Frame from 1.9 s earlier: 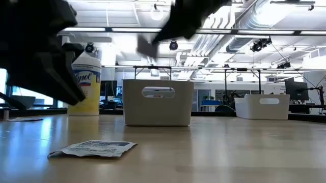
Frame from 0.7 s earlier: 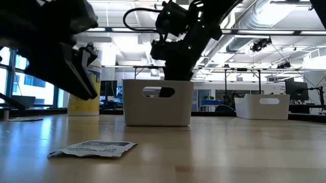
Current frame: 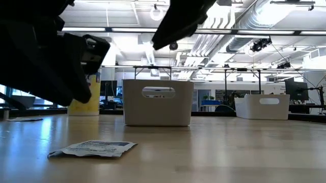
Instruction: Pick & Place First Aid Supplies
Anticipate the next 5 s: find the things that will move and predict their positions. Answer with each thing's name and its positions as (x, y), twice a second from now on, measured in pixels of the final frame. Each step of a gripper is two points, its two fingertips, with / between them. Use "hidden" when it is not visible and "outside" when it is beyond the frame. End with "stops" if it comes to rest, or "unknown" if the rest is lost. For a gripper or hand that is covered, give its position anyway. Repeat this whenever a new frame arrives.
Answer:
white printed packet: (94, 149) (100, 147) (81, 132) (81, 132) (82, 132) (82, 131) (82, 131) (88, 109) hidden hidden hidden
robot's left gripper: (84, 101)/(68, 104) (103, 140)/(88, 147) (87, 119)/(79, 123) (58, 118)/(45, 123) (68, 130)/(57, 136) (73, 137)/(60, 145) (64, 148)/(64, 148) (73, 107)/(73, 107) (96, 47)/(96, 47) (142, 56)/(142, 56) (158, 97)/(158, 97)
robot's right gripper: (155, 45)/(156, 50) (157, 28)/(155, 35) (160, 28)/(158, 35) (158, 45)/(156, 49) (144, 66)/(144, 66) (143, 67)/(143, 67) (144, 67)/(143, 67) (169, 71)/(163, 70) (215, 93)/(204, 89) (238, 91)/(221, 90) (259, 103)/(231, 100)

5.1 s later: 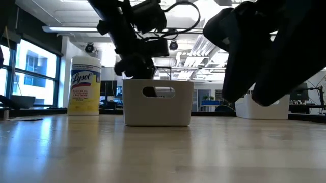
robot's left gripper: (158, 100)/(158, 100) (149, 95)/(147, 95) (86, 65)/(82, 62) (39, 111)/(43, 113) (41, 114)/(47, 116) (28, 120)/(35, 123) (23, 123)/(24, 124) (26, 117)/(26, 117) (22, 110)/(22, 111) (8, 118)/(11, 122) (16, 114)/(18, 118)
robot's right gripper: (257, 103)/(230, 100) (262, 104)/(225, 101) (255, 95)/(217, 94) (238, 88)/(206, 91) (234, 85)/(202, 89) (234, 83)/(202, 88) (235, 84)/(202, 88) (232, 84)/(201, 89) (233, 84)/(201, 89) (228, 82)/(198, 87) (225, 81)/(196, 86)

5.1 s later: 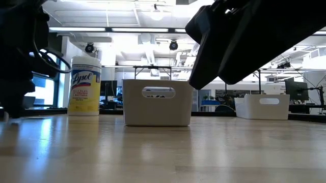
square white packet: (30, 118) (31, 118) (33, 118) (34, 118) (34, 118) (40, 118) (47, 118) (54, 116) (60, 113) (66, 110) (79, 97)
robot's left gripper: (15, 113)/(16, 117) (21, 109)/(23, 113) (25, 108)/(28, 110) (19, 112)/(18, 115) (16, 114)/(13, 119) (34, 115)/(32, 119) (46, 114)/(44, 118) (43, 120)/(43, 124) (45, 124)/(45, 124) (64, 109)/(64, 109) (82, 82)/(82, 82)
robot's right gripper: (224, 81)/(196, 86) (221, 79)/(194, 85) (228, 80)/(198, 84) (220, 76)/(194, 82) (220, 76)/(193, 82) (221, 77)/(194, 82) (222, 77)/(194, 82) (224, 77)/(196, 83) (229, 78)/(199, 83) (228, 77)/(199, 83) (236, 39)/(214, 49)

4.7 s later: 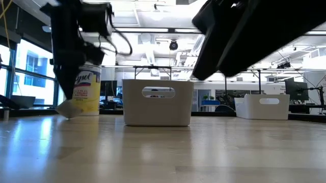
square white packet: (69, 109) (86, 88) (118, 79) (149, 86) (160, 95) (162, 100) hidden hidden hidden hidden hidden
robot's left gripper: (69, 100)/(69, 100) (89, 74)/(89, 74) (123, 53)/(123, 53) (153, 71)/(153, 71) (164, 88)/(164, 88) (164, 84)/(165, 84) (149, 79)/(152, 77) (144, 101)/(148, 99) (147, 112)/(154, 109) (148, 115)/(155, 111) (150, 116)/(155, 114)
robot's right gripper: (222, 75)/(198, 79) (240, 35)/(218, 46) (253, 46)/(229, 55) (262, 50)/(236, 58) (263, 50)/(237, 59) (303, 52)/(262, 66) (305, 74)/(273, 79) (232, 55)/(228, 54) (213, 61)/(212, 60) (208, 60)/(207, 60) (208, 60)/(207, 60)

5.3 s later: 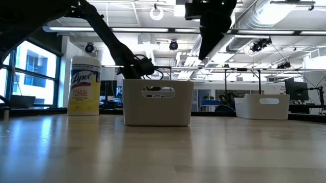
robot's left gripper: (152, 117)/(155, 115) (153, 117)/(155, 116) (156, 115)/(156, 115) (159, 96)/(159, 96) (159, 114)/(164, 113) (144, 119)/(149, 119) (122, 118)/(127, 118) (127, 109)/(132, 109) (124, 114)/(129, 114) (114, 116)/(119, 117) (113, 116)/(117, 117)
robot's right gripper: (201, 60)/(202, 59) (198, 63)/(199, 62) (202, 65)/(204, 64) (210, 67)/(211, 66) (205, 66)/(207, 65) (206, 65)/(208, 66) (212, 67)/(213, 67) (211, 67)/(212, 66) stops

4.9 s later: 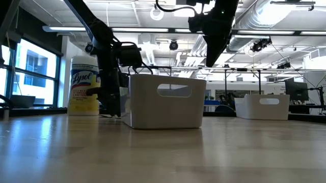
flat white packet: (110, 116) (109, 115) (117, 105) (142, 81) hidden hidden hidden hidden hidden hidden hidden
robot's left gripper: (113, 116)/(118, 116) (114, 116)/(114, 116) (122, 101)/(122, 101) (153, 71)/(153, 71) (162, 89)/(162, 89) (159, 91)/(161, 90) (126, 76)/(130, 75) (111, 101)/(116, 100) (116, 105)/(116, 107) (118, 117)/(117, 119) (120, 119)/(118, 120)
robot's right gripper: (209, 66)/(210, 66) (209, 66)/(210, 66) (209, 66)/(210, 66) (211, 60)/(212, 59) (210, 57)/(212, 58) (211, 57)/(213, 58) (208, 57)/(210, 58) (202, 56)/(205, 57) (200, 56)/(203, 57) stops

